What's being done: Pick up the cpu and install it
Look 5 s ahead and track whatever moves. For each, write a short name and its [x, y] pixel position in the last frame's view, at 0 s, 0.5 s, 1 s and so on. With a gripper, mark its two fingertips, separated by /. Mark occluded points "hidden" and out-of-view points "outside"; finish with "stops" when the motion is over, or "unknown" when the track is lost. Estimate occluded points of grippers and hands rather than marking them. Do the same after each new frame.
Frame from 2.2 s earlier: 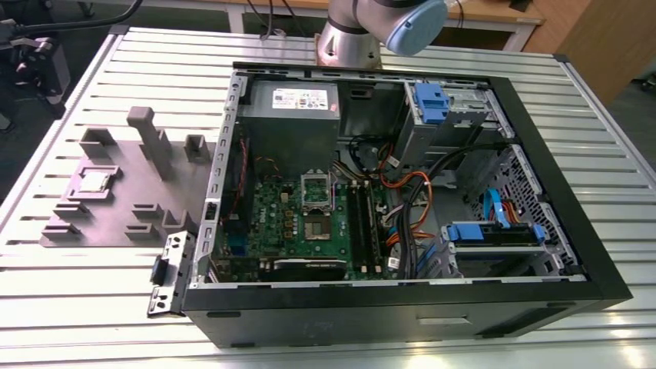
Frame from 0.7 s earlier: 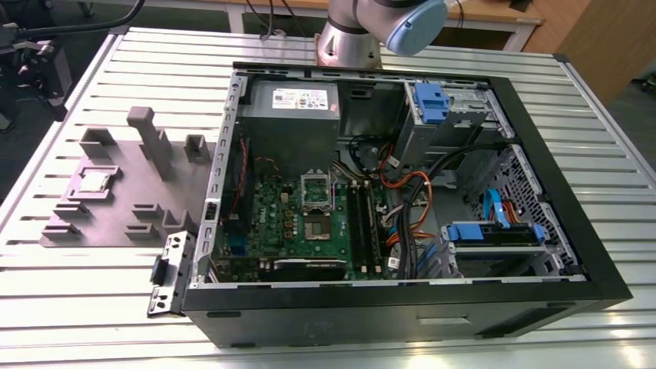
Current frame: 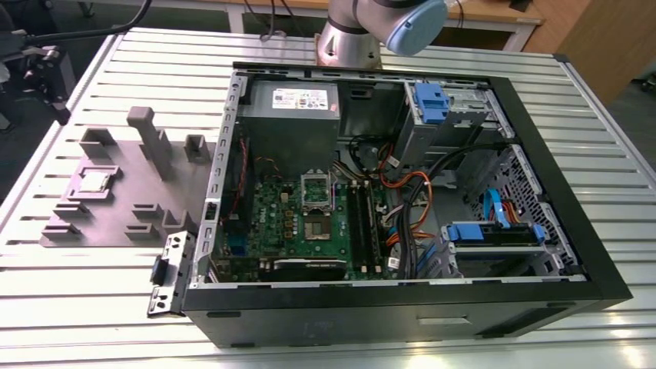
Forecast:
gripper: [69, 128]/[28, 128] [73, 133]/[32, 134] [77, 138]/[37, 138] [81, 142]/[41, 143] [83, 145]/[44, 146] [85, 148]/[46, 148] [85, 148]/[47, 149] [85, 148]/[47, 149] [86, 149]/[48, 149] [91, 153]/[53, 154] [95, 157]/[57, 158]

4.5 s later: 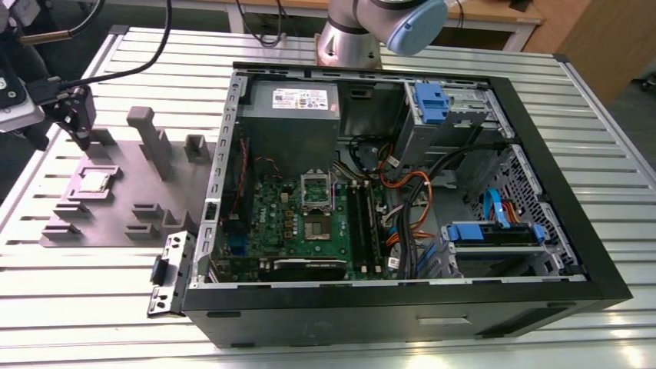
gripper: [91, 153]/[53, 154] [95, 157]/[57, 158] [98, 160]/[61, 161] [103, 164]/[61, 164] [106, 168]/[65, 168] [108, 171]/[69, 172] [111, 175]/[72, 175] [114, 179]/[75, 179] [116, 182]/[78, 182] stops

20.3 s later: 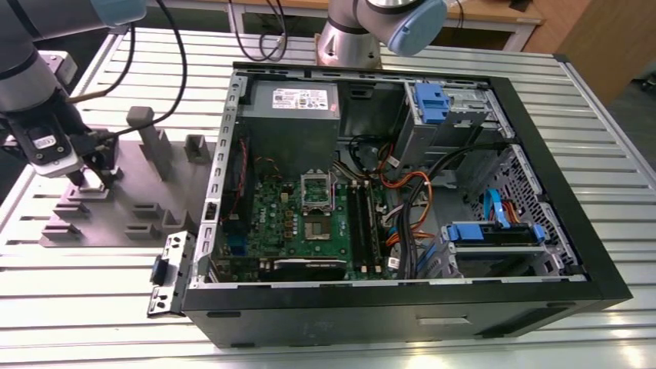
silver square CPU: [93, 180] [92, 178] [91, 177] [89, 175] [89, 174] [88, 173] [86, 171] stops
gripper: [113, 186]/[88, 187] [112, 185]/[87, 186] [110, 184]/[86, 185] [109, 183]/[85, 183] [109, 182]/[84, 182] [108, 181]/[83, 182] [107, 180]/[82, 181] stops

